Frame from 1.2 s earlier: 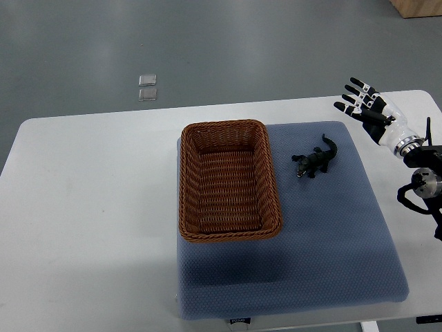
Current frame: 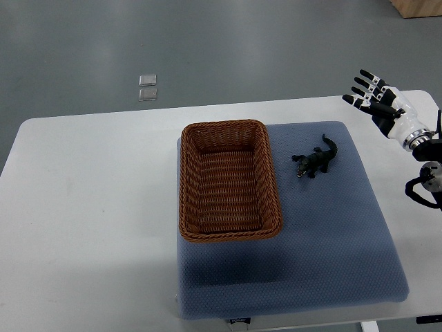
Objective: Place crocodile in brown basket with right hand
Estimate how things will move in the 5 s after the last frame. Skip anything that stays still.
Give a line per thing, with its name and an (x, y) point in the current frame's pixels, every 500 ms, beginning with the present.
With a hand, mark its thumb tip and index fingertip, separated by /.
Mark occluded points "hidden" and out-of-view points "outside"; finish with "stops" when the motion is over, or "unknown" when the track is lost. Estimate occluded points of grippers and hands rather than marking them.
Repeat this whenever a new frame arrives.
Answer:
toy crocodile: (316, 158) (316, 158) (316, 158) (316, 158) (316, 158) (316, 158) (316, 158) (316, 158) (316, 158) (318, 157) (316, 146)
right robot hand: (344, 98)/(352, 89) (345, 97)/(353, 89) (346, 102)/(355, 95) (342, 120)/(345, 108) (337, 143)/(320, 117) (333, 163)/(300, 127) (331, 170)/(300, 138) (330, 170)/(302, 147) (329, 172)/(306, 151) (333, 170)/(311, 151) (332, 158)/(312, 139)

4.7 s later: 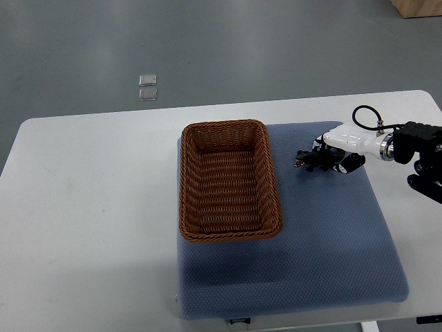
toy crocodile: (318, 157) (315, 139) (311, 121) (263, 116) (221, 137) (213, 158) (212, 169) stops
right robot hand: (335, 168)/(313, 150) (330, 151)/(311, 132) (326, 133)/(309, 114) (280, 126)/(261, 108) (241, 145)/(218, 128) (243, 161)/(212, 133) (254, 151)/(229, 113) (267, 107)/(267, 62) (289, 96)/(297, 65) (313, 92)/(324, 81) (323, 95)/(333, 91)

